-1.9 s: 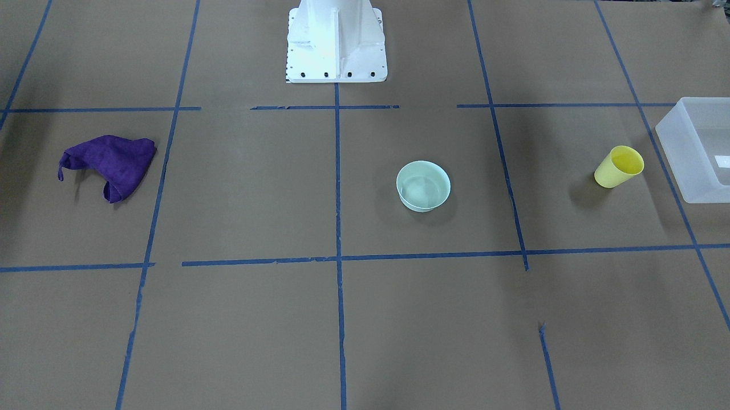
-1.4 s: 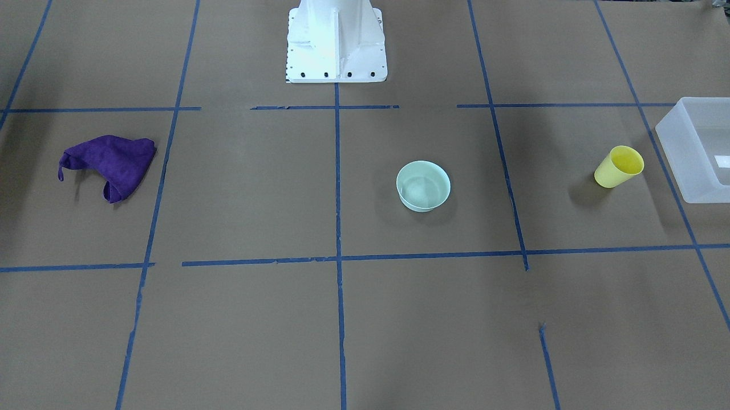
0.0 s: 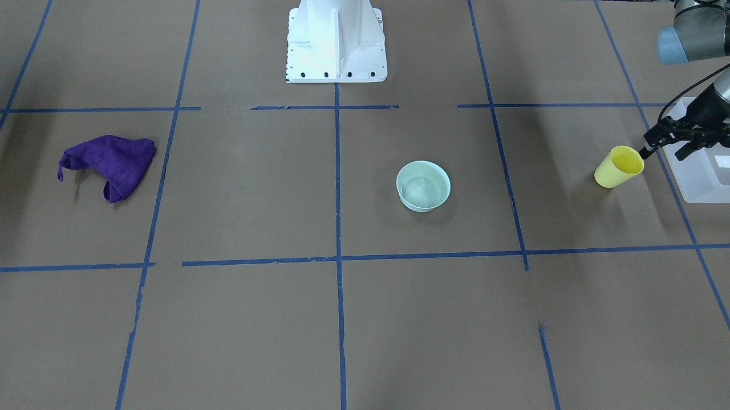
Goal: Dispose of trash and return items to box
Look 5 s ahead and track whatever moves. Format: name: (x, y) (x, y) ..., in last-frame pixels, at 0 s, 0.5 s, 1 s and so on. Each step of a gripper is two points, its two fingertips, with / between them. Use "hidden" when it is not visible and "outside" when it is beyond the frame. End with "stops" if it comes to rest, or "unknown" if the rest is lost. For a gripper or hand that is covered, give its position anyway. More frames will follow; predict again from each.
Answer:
yellow cup: (618, 166) (617, 166) (617, 166) (613, 163) (603, 152) (618, 152) (648, 158) (678, 164) (698, 172) (714, 181) (727, 189)
robot's left gripper: (676, 158)/(642, 157) (661, 161)/(628, 161) (647, 164)/(618, 163) (627, 168)/(625, 167) (617, 155)/(616, 155) (617, 148)/(616, 148) (668, 161)/(666, 162) (701, 166)/(699, 166) (718, 168)/(717, 168) outside outside
robot's right gripper: outside outside outside outside outside outside (25, 154)/outside (81, 150)/(43, 148) (109, 147)/(71, 147) (115, 148)/(78, 148) (108, 151)/(92, 151)

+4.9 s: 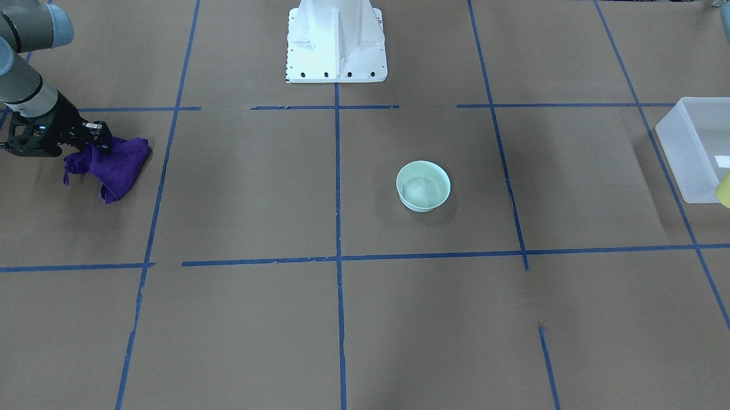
yellow cup: (727, 189) hidden hidden hidden hidden (720, 146) (718, 147) stops
purple cloth: (111, 165) (98, 159) (85, 152) (72, 146) hidden hidden hidden hidden hidden hidden hidden
robot's left gripper: outside outside outside outside outside outside (729, 149)/(728, 149) outside/(718, 150) outside/(720, 140) outside outside/(703, 138)
robot's right gripper: (111, 151)/(87, 150) (104, 149)/(100, 149) (86, 138)/(82, 138) (59, 126)/(55, 126) (1, 124)/outside outside outside outside outside outside outside

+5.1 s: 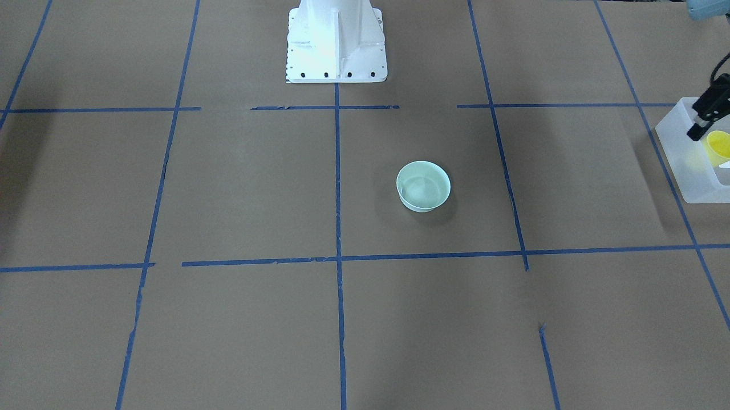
pale green bowl: (423, 186) (423, 186) (423, 186) (423, 186) (423, 186) (423, 185) (422, 183) (423, 180) (437, 176) (514, 178) (607, 182)
robot's left gripper: outside/(690, 139) (657, 146)/(617, 143) (560, 145)/(524, 145) (505, 145)/(470, 147) (473, 159)/(439, 164) (466, 169)/(432, 175) (460, 175)/(433, 181) (440, 178)/(438, 179) (454, 174)/(453, 174) (510, 183)/(509, 183) (610, 192)/(609, 192)

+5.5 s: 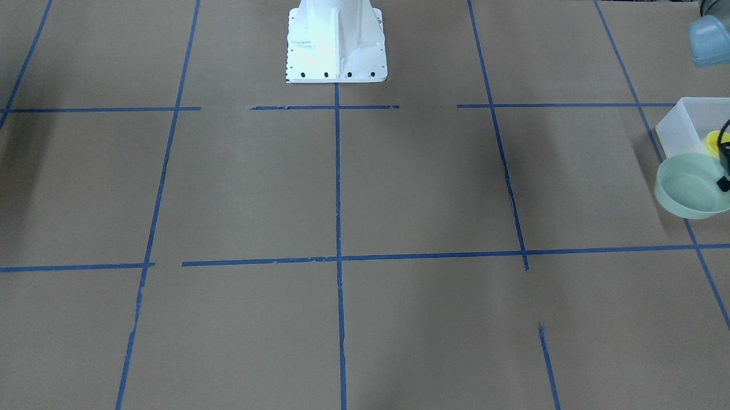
robot's left gripper: (719, 189)/(717, 189) outside outside outside outside outside outside outside outside stops

